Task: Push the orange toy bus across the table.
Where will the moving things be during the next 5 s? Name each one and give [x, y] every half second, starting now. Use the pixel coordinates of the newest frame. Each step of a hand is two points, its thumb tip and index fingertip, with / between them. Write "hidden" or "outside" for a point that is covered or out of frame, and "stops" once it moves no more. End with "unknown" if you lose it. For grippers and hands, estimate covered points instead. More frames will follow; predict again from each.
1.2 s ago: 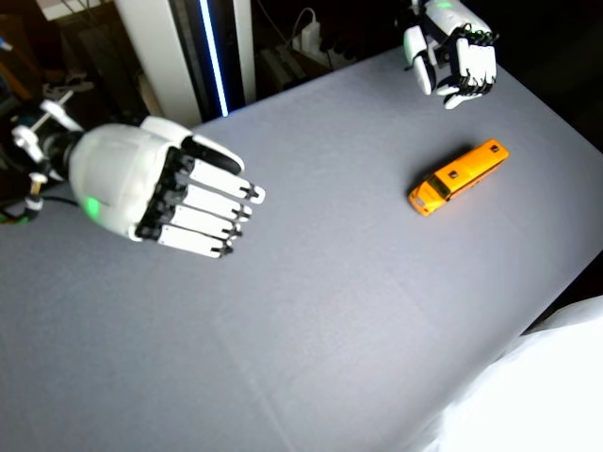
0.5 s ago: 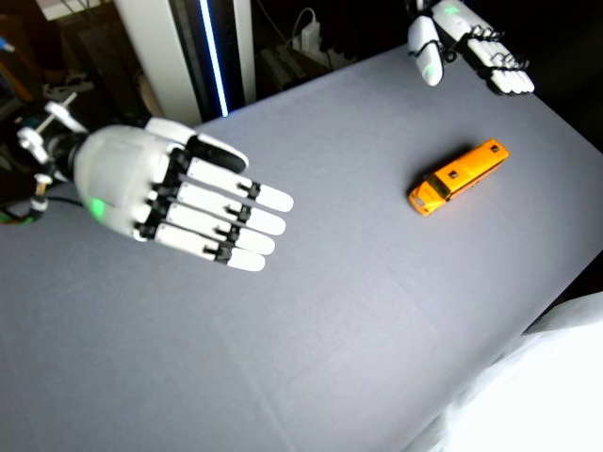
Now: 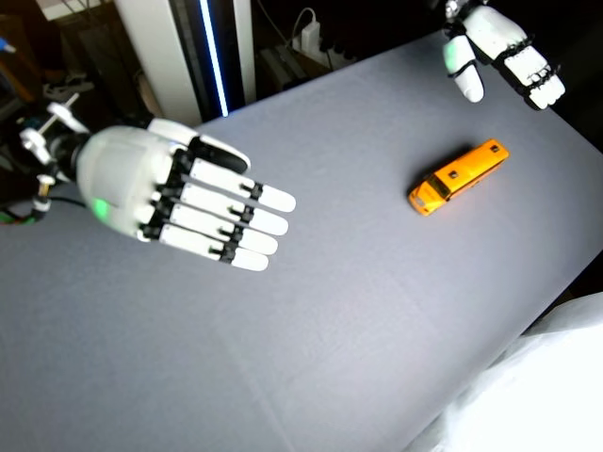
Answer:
orange toy bus: [459, 176] [459, 176] [459, 176] [459, 176] [462, 175] [464, 174] [464, 174] [461, 176] [449, 184] [426, 199] [380, 229]
right robot hand: [476, 99]/[541, 107] [473, 109]/[532, 121] [468, 121]/[523, 137] [458, 134]/[510, 155] [461, 133]/[510, 155] [471, 123]/[528, 139] [475, 121]/[527, 136] [474, 121]/[522, 136] [453, 131]/[503, 150] [437, 137]/[486, 159] [433, 121]/[485, 143]

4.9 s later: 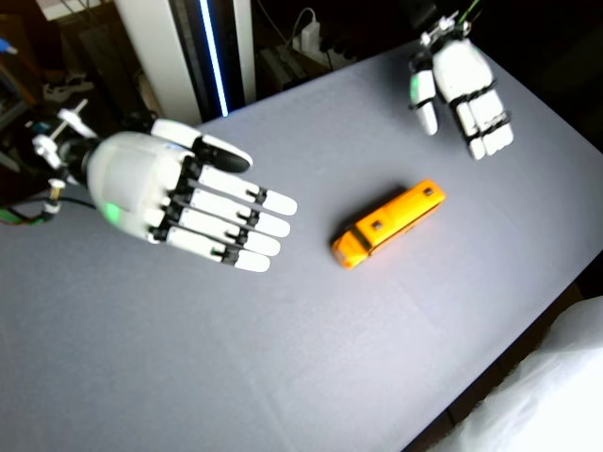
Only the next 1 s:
orange toy bus: [389, 223] [344, 252] [306, 278]
left robot hand: [249, 165]/[294, 207] [239, 168]/[283, 186] [217, 133]/[274, 140]
right robot hand: [432, 132]/[478, 157] [439, 76]/[516, 84] [430, 40]/[521, 31]

